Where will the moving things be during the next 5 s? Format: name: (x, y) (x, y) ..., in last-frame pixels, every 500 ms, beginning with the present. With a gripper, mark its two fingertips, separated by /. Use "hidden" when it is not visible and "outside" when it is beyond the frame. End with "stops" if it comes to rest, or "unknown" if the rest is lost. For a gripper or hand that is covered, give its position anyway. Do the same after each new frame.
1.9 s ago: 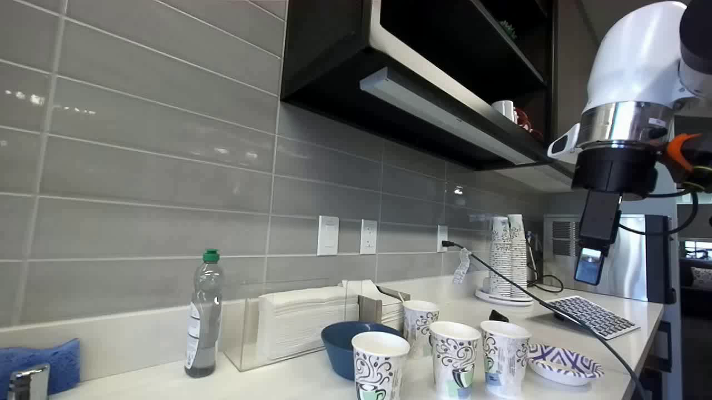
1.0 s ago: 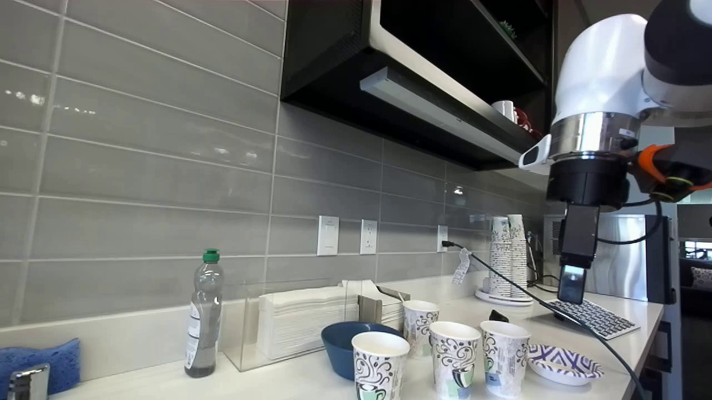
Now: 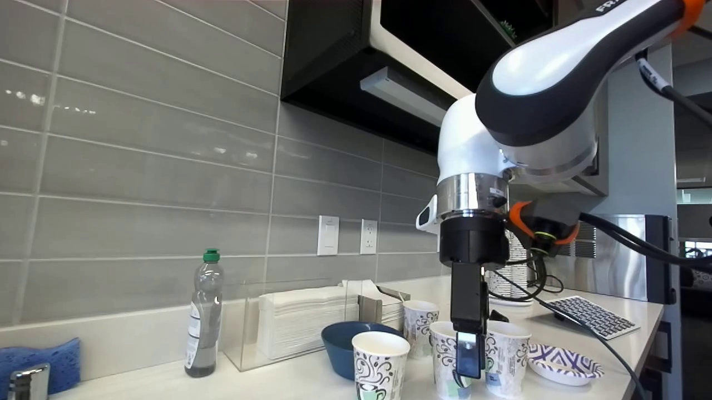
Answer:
gripper: (476, 367)/(470, 376) (476, 383)/(466, 399) outside outside outside outside outside outside outside outside outside

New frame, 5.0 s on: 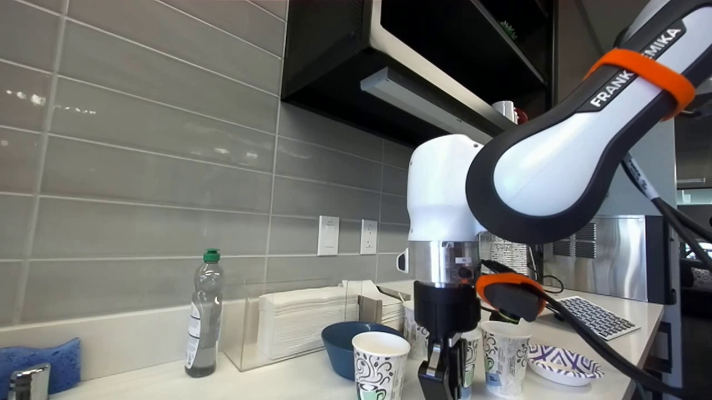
white plastic spoon: hidden (492, 386) (489, 362) (469, 333) (435, 307) (400, 296) (382, 293) (364, 295) (353, 301) stops
dark brown food pieces: hidden (532, 394) (528, 370) (505, 340) (467, 312) (429, 300) (410, 299) (391, 303) (379, 314) (373, 325) (376, 326)
gripper: outside (460, 373)/(458, 378) (459, 352)/(456, 355) (449, 337)/(447, 340) (410, 295)/(408, 298) (374, 289)/(372, 292) (364, 288)/(362, 290) (344, 285)/(342, 287) (339, 292)/(336, 294) (333, 296)/(330, 298) (340, 293)/(337, 296)

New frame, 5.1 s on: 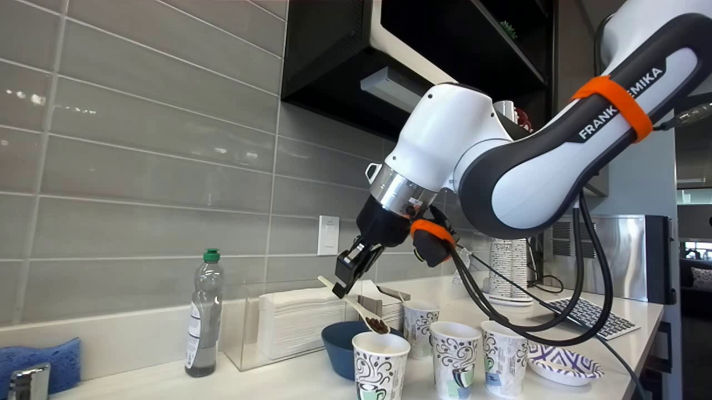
white plastic spoon: (354, 306) (356, 300) (355, 297) (354, 290) (355, 288) (357, 284) (359, 282) (359, 279) (359, 276) (361, 275) (367, 294)
gripper: (341, 292)/(337, 294) (343, 285)/(339, 288) (342, 282)/(338, 285) (341, 275)/(337, 278) (344, 271)/(340, 274) (348, 265)/(343, 268) (349, 263)/(345, 266) (350, 258)/(345, 260) (350, 256)/(346, 259) (352, 255)/(348, 258) (352, 283)/(349, 286)

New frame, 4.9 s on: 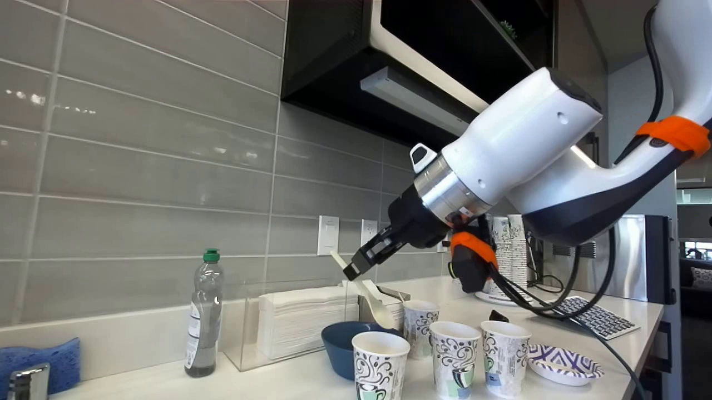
white plastic spoon: (365, 291) (377, 306) (380, 223) (376, 257) (387, 335) (400, 389) hidden hidden hidden hidden hidden
gripper: (352, 273)/(348, 276) (359, 290)/(355, 294) (362, 210)/(359, 213) (351, 238)/(348, 240) (361, 321)/(358, 325) (385, 390)/(384, 397) outside outside outside outside outside

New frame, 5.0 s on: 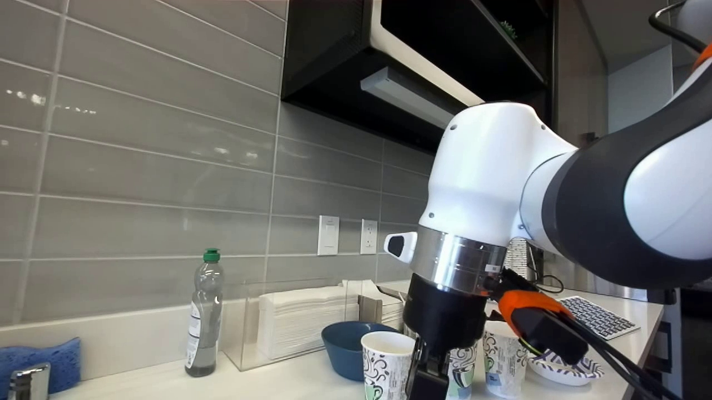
gripper: outside outside outside outside outside outside outside outside outside outside (479, 394)/(479, 399)

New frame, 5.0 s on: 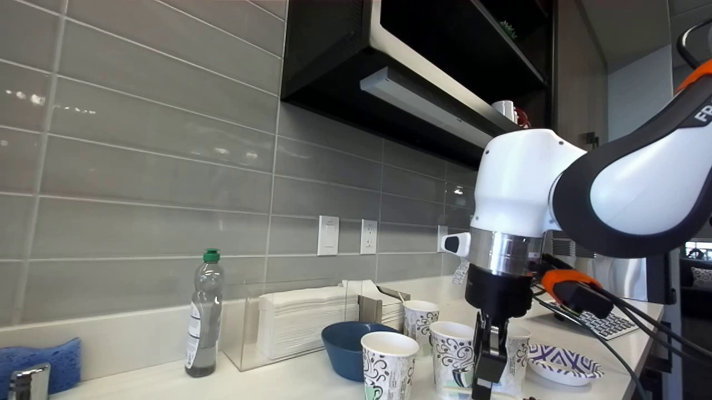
white plastic spoon: (498, 397) (503, 370) (499, 338) (482, 303) (464, 287) (449, 290) (434, 294) (429, 294) (428, 299) (429, 299) (433, 296)
dark brown food pieces: (531, 399) (540, 374) (537, 343) (515, 309) (493, 295) (476, 301) (460, 306) (452, 311) (452, 320) stops
gripper: (479, 394)/(479, 399) (479, 361)/(479, 366) (481, 344)/(481, 348) (463, 289)/(462, 292) (444, 278)/(442, 280) (422, 283)/(421, 286) (418, 285)/(416, 287) (415, 285)/(413, 288) (416, 292)/(414, 294) (417, 291)/(415, 293) (423, 287)/(420, 288)

